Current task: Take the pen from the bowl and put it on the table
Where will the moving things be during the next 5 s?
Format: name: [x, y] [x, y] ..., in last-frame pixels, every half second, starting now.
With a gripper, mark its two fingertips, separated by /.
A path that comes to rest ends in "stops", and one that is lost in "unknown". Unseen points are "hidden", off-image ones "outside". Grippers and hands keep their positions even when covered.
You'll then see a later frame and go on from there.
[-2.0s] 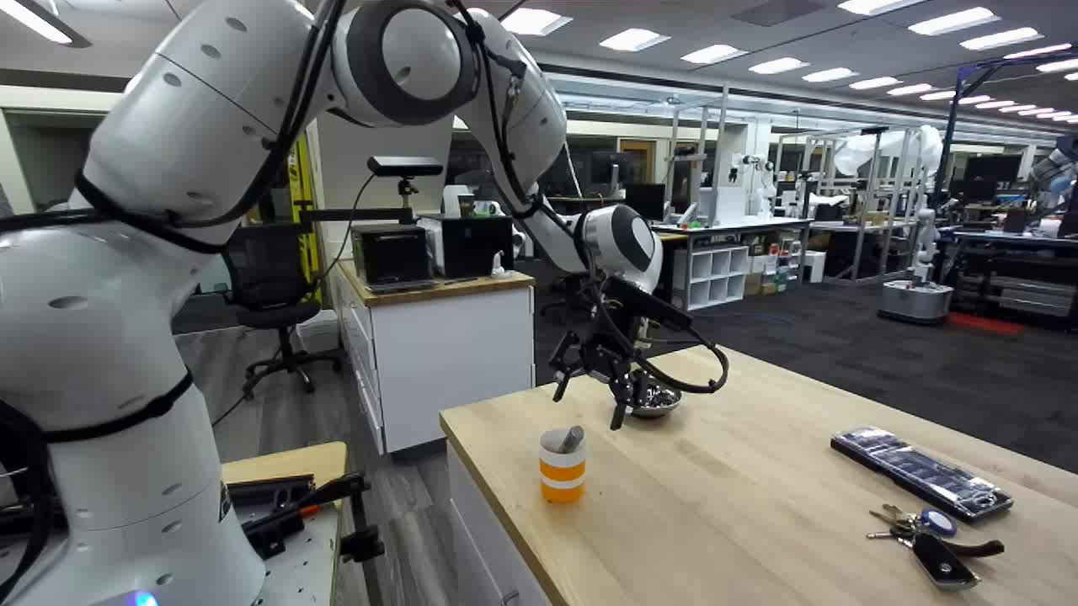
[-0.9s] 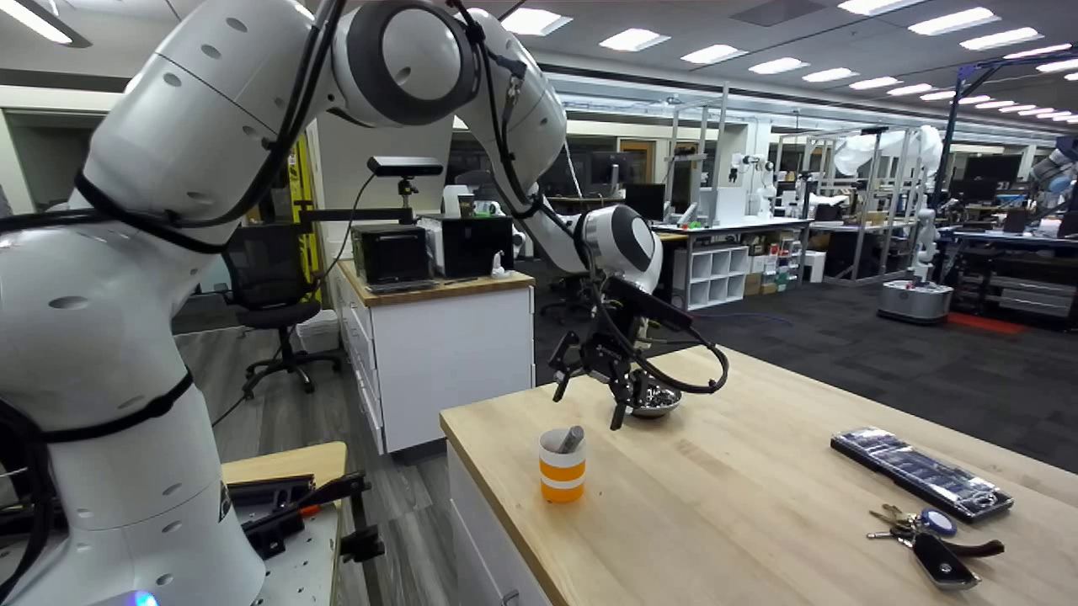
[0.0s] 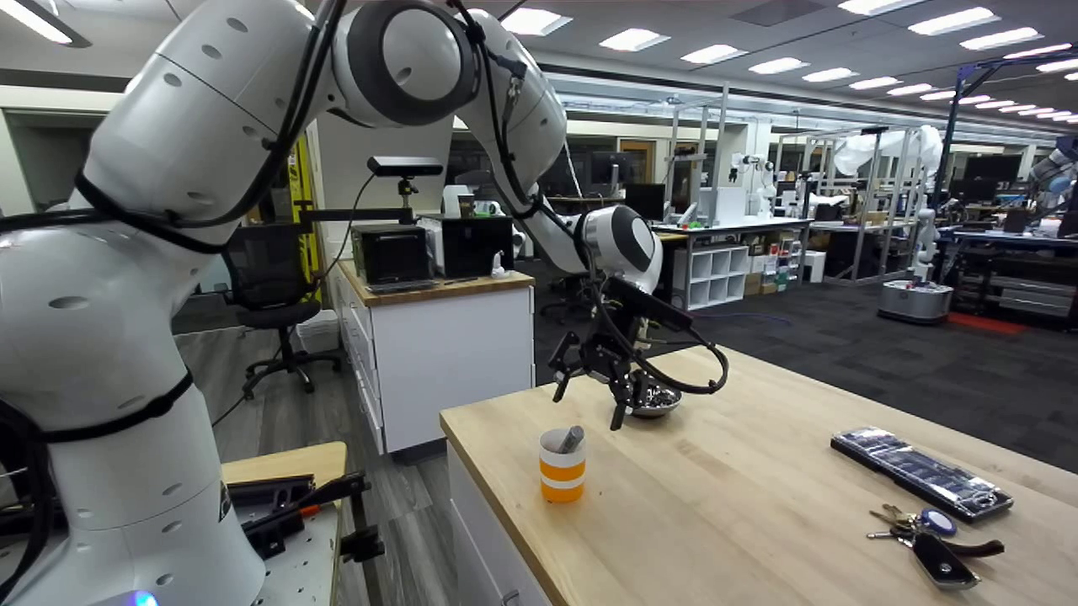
gripper: [613, 428]/[561, 403] [623, 423]/[568, 399] [634, 410]/[576, 388] [625, 411]/[568, 391] [599, 414]/[548, 395] [581, 425]/[537, 405] [596, 444]/[552, 422] [603, 451]/[565, 419] [597, 444]/[562, 408] [583, 448]/[545, 412] [588, 445]/[545, 413]

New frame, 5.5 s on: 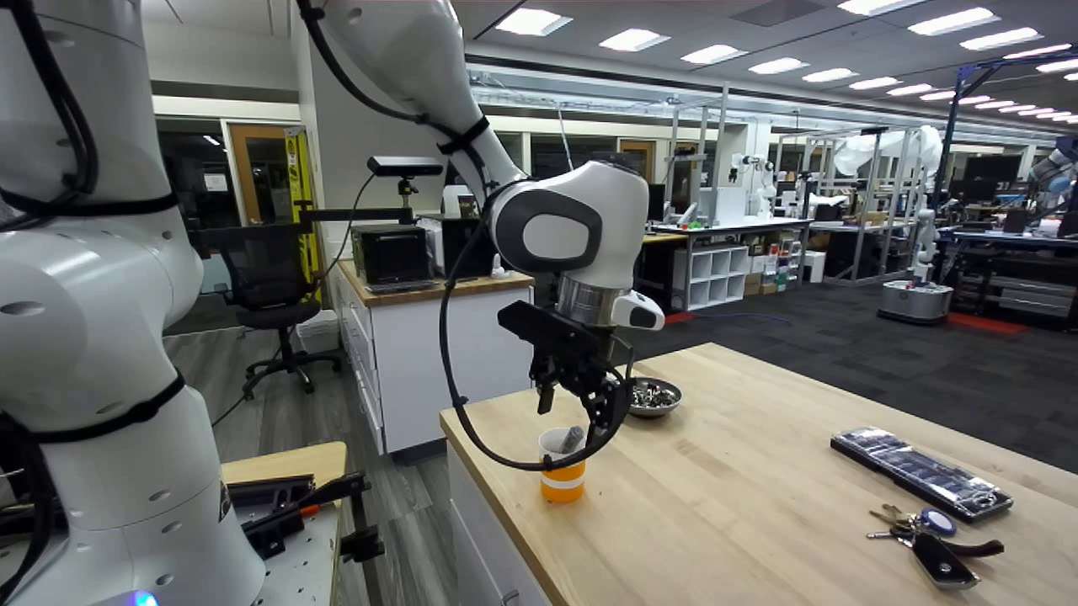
gray marker pen with black cap: [563, 460] [563, 460] [563, 460] [570, 459] [585, 454] [588, 434] [593, 404] [618, 392] [648, 412] [675, 446] [680, 482]
orange and white striped mug: [563, 466] [563, 466] [563, 466] [571, 465] [588, 463] stops
gripper: [591, 445]/[546, 414] [592, 446]/[547, 416] [594, 448]/[547, 420] [590, 450]/[564, 435] [584, 440]/[572, 433] [584, 425]/[572, 419] [591, 399]/[578, 393] [619, 374]/[604, 371] [646, 394]/[631, 390] [673, 441]/[658, 436] [680, 472]/[664, 465]

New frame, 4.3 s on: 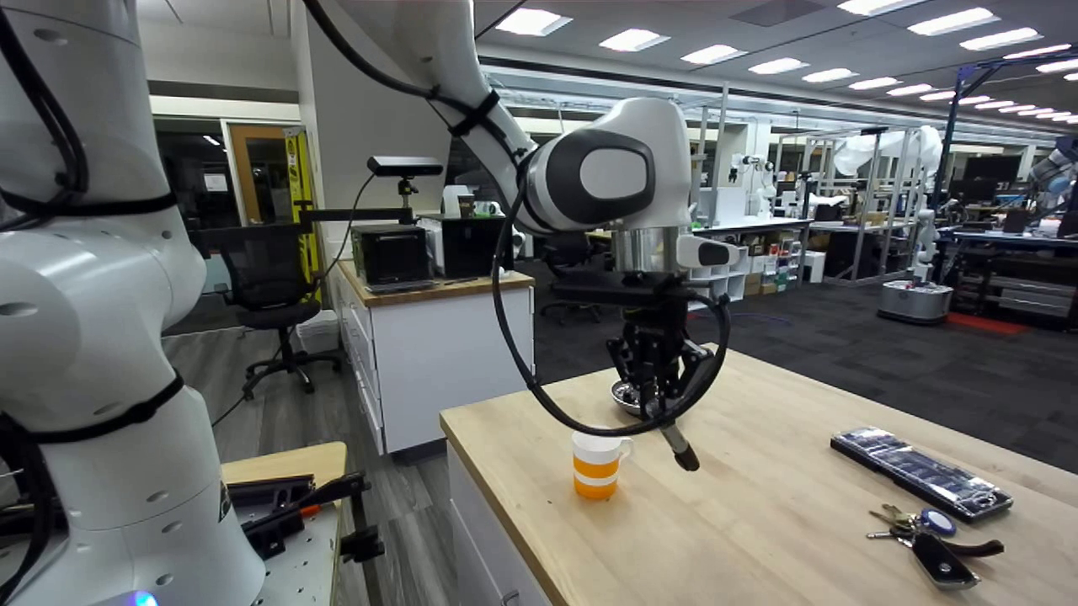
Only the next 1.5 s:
gray marker pen with black cap: [672, 434] [682, 469] [673, 510] [667, 537]
gripper: [667, 425]/[651, 420] [679, 464]/[664, 458] [687, 483]/[652, 469] [700, 483]/[640, 461]

